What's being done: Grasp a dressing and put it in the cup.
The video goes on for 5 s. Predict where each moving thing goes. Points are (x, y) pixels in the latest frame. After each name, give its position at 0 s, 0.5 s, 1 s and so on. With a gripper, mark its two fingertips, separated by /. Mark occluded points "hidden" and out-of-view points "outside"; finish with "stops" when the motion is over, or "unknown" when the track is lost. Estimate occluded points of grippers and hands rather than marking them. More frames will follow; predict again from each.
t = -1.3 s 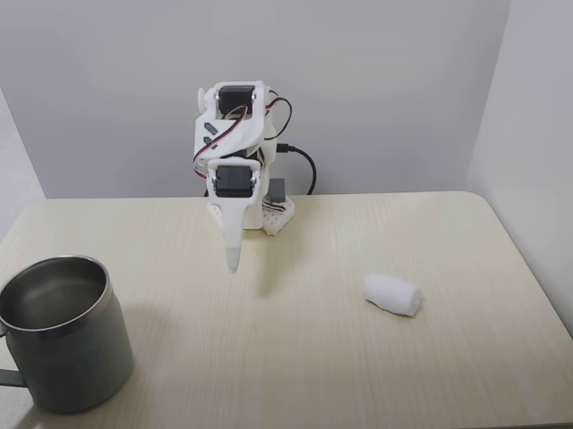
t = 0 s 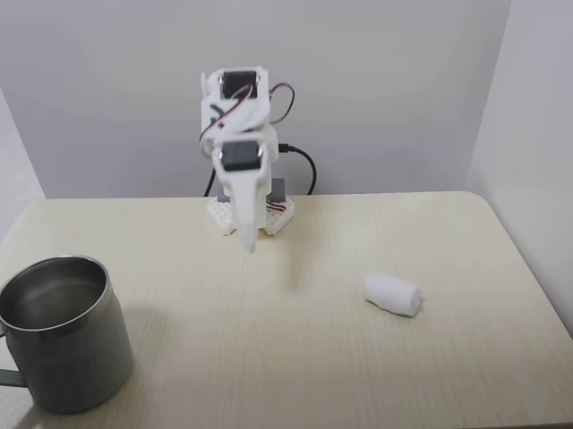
white gauze roll: (392, 295) (392, 295) (392, 295) (392, 295) (392, 295) (383, 286) (339, 243) (294, 199) (243, 171) (166, 206) (89, 240)
white robot gripper: (251, 253)/(251, 246) (345, 191)/(338, 185) (438, 205)/(400, 195) (423, 247)/(395, 229) (409, 289)/(389, 263) (389, 313)/(377, 281) (344, 267)/(335, 241) (299, 221)/(292, 200) (247, 191)/(244, 175) (166, 228)/(172, 210) (85, 264)/(100, 245)

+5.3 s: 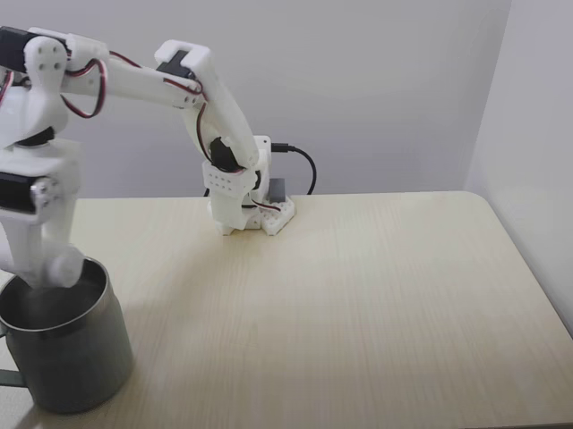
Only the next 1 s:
white robot gripper: (36, 286)/(57, 265) (36, 278)/(64, 253) (36, 271)/(71, 241)

